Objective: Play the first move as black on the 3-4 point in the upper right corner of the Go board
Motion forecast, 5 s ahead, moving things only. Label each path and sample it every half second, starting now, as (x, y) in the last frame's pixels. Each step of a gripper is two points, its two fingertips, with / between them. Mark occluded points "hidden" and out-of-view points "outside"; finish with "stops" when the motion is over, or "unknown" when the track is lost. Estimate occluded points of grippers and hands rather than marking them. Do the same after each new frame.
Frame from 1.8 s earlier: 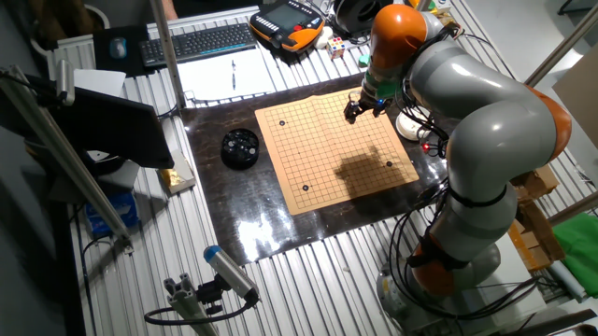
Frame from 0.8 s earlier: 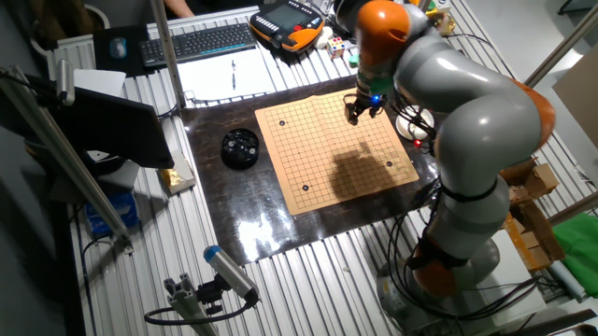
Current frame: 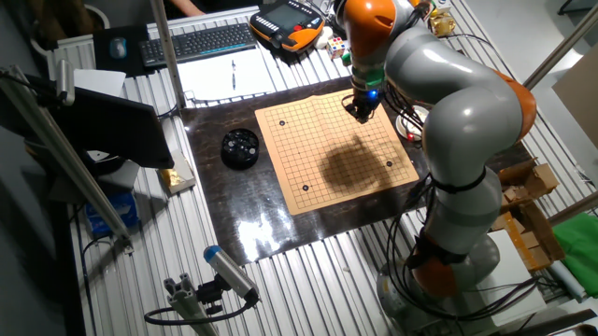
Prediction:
gripper: (361, 121)/(361, 121) (361, 121)/(361, 121) (360, 121)/(360, 121) (360, 121)/(360, 121) (356, 118)/(356, 118) (338, 108)/(338, 108) (322, 117)/(322, 117) (307, 122)/(307, 122) (293, 126)/(293, 126) stops

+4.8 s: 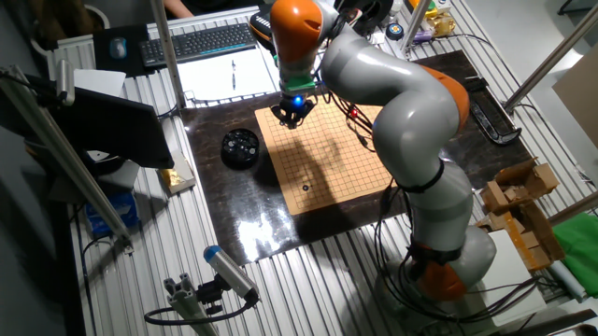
gripper: (292, 126)/(292, 126) (288, 126)/(288, 126) (272, 128)/(272, 128) (259, 133)/(259, 133) (257, 134)/(257, 134) (257, 134)/(257, 134) (243, 139)/(246, 139) (235, 141)/(240, 142) stops

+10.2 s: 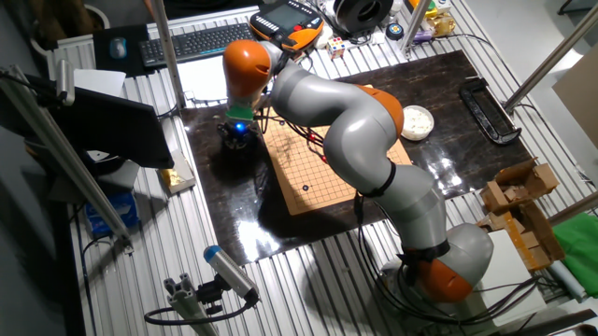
black Go stone: (238, 149) (239, 146) (246, 138) (259, 129) (265, 129) (261, 130) (263, 125) (265, 120) (271, 116) (284, 114) (297, 113)
gripper: (234, 145)/(235, 145) (236, 142)/(237, 142) (243, 137)/(244, 137) (257, 128)/(258, 128) (265, 126)/(266, 126) (260, 128)/(261, 127) (260, 127)/(261, 127) (260, 127)/(261, 127) (269, 113)/(270, 113) (284, 113)/(285, 113) (297, 111)/(298, 111)

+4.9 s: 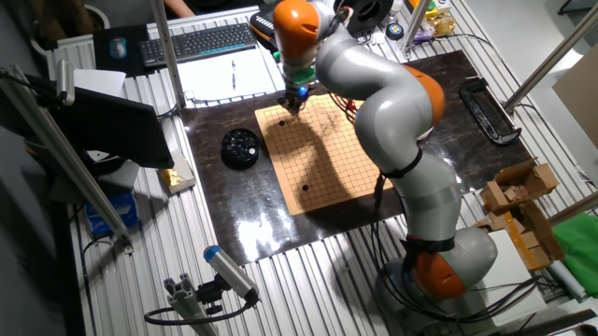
black Go stone: (294, 114) (308, 112) (321, 111) (321, 112) (320, 110) (323, 109) (329, 107) (340, 103) (349, 100) stops
gripper: (294, 112)/(295, 111) (308, 110)/(309, 109) (321, 109)/(322, 109) (319, 109)/(320, 109) (319, 109)/(319, 109) (319, 109)/(319, 109) (326, 106)/(326, 106) (336, 102)/(337, 102) (347, 100)/(348, 100) stops

